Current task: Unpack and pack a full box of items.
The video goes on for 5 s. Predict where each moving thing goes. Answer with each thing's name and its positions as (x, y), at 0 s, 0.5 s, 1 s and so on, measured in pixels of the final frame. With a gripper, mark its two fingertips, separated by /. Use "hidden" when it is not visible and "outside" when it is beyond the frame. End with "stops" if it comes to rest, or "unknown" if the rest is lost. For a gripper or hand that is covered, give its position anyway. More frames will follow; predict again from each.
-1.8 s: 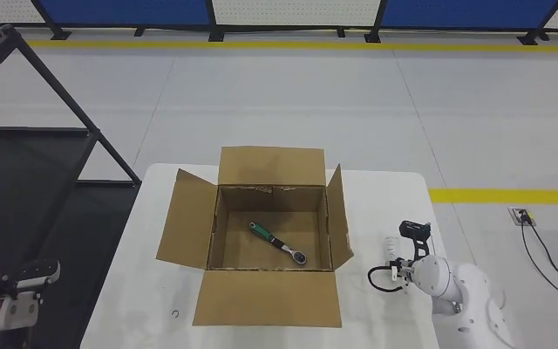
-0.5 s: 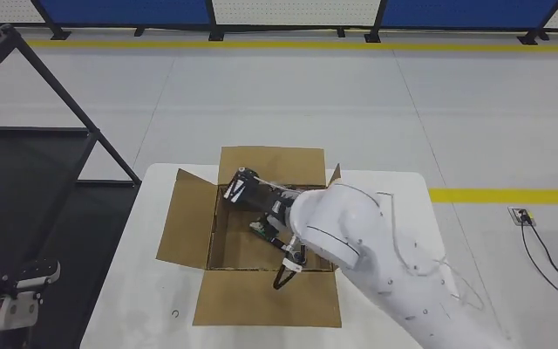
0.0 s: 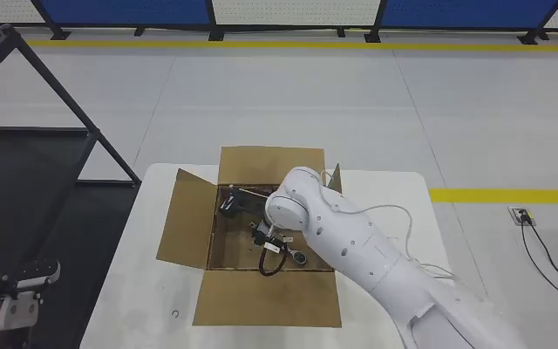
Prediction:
green-handled ratchet wrench: (278, 243) (278, 243) (278, 243) (278, 243) (279, 244) (272, 226) (264, 208) (268, 196) (329, 195) (395, 225) (383, 260)
robot's right gripper: (250, 252)/(272, 213) (262, 249)/(279, 224) (269, 253)/(285, 230) (273, 255)/(285, 237) (277, 255)/(283, 245) (271, 234)/(272, 233) (255, 207)/(256, 205) (260, 200)/(261, 199) (326, 183)/(328, 182) (395, 225)/(396, 225) (377, 267)/(379, 267)

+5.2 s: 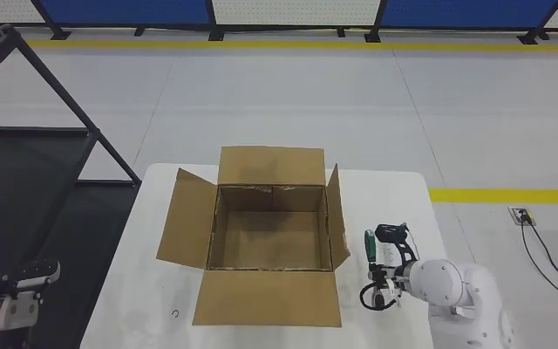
green-handled ratchet wrench: (374, 269) (373, 273) (372, 274) (371, 274) (371, 274) (371, 274) (371, 274) (371, 274) (371, 274) (372, 273) (359, 265)
robot's right gripper: (371, 276)/(372, 276) (370, 280)/(371, 280) (367, 277)/(381, 278) (377, 245)/(407, 247) (364, 247)/(418, 248) (358, 249)/(406, 253) (359, 270)/(404, 268) (362, 273)/(386, 271) (361, 273)/(384, 272) (363, 274)/(379, 273) (374, 256)/(376, 256)

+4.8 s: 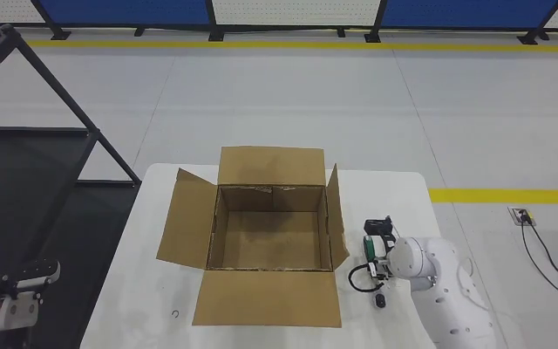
green-handled ratchet wrench: (374, 272) (337, 254) (300, 236) (263, 217) hidden hidden hidden hidden (278, 242) stops
robot's right gripper: (371, 270)/(373, 270) (381, 221)/(383, 222) (350, 182)/(352, 181) (253, 207)/(255, 205) (255, 220)/(257, 218) (273, 232)/(274, 230) (277, 241)/(278, 239) (273, 242)/(279, 235) (266, 236)/(277, 225) (252, 219)/(266, 203) (282, 232)/(303, 212)

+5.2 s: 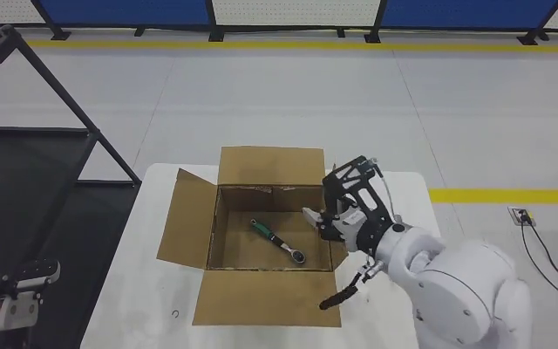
white plastic bottle: hidden hidden hidden (390, 253) (371, 232) (352, 211) (281, 231) (266, 229) hidden hidden hidden
robot's right gripper: (299, 214)/(327, 196) (378, 206)/(425, 205) (387, 245)/(440, 249) (378, 259)/(425, 259) (388, 249)/(399, 249) (352, 210)/(363, 206) (263, 236)/(274, 225) (260, 230)/(269, 220) (282, 227)/(290, 220) (285, 234)/(295, 225) (277, 233)/(294, 219)

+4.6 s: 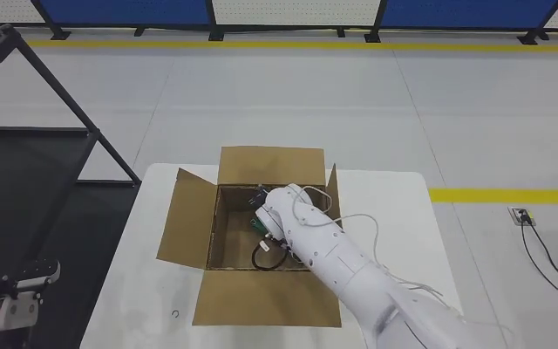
robot's left gripper: (43, 262)/outside (43, 262)/outside (43, 262)/outside (43, 262)/outside (45, 258)/outside (114, 229)/(102, 214) (161, 239)/(161, 229) (196, 242)/(204, 237) (226, 246)/(244, 240) (231, 251)/(252, 244) (227, 255)/(251, 239)
robot's right gripper: (284, 236)/(296, 225) (275, 232)/(292, 218) (251, 220)/(271, 203) (261, 238)/(299, 209) (269, 227)/(319, 201) (332, 189)/(362, 190) (331, 187)/(358, 199) (302, 191)/(322, 199) (288, 197)/(306, 209) (278, 206)/(301, 216) (277, 210)/(301, 217)

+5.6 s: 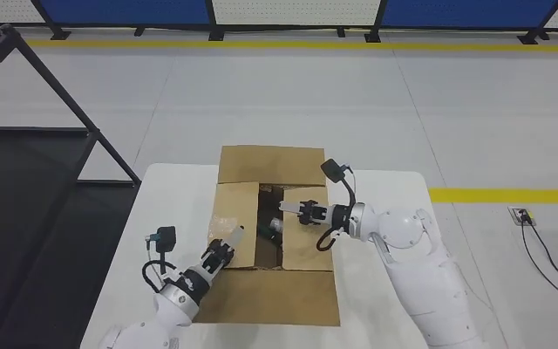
robot's left gripper: (223, 246)/(242, 227) (159, 212)/(146, 196) (131, 210)/(110, 196) (131, 239)/(107, 221) (137, 263)/(139, 232) (142, 270)/(160, 241) (129, 251)/(171, 239) (148, 238)/(199, 246) (160, 236)/(209, 252) (165, 230)/(214, 244) (170, 226)/(215, 238)
robot's right gripper: (279, 206)/(302, 212) (287, 194)/(308, 200) (290, 189)/(307, 197) (313, 144)/(327, 159) (316, 147)/(318, 158) (313, 148)/(317, 162) (304, 160)/(312, 164) (306, 168)/(315, 169) stops

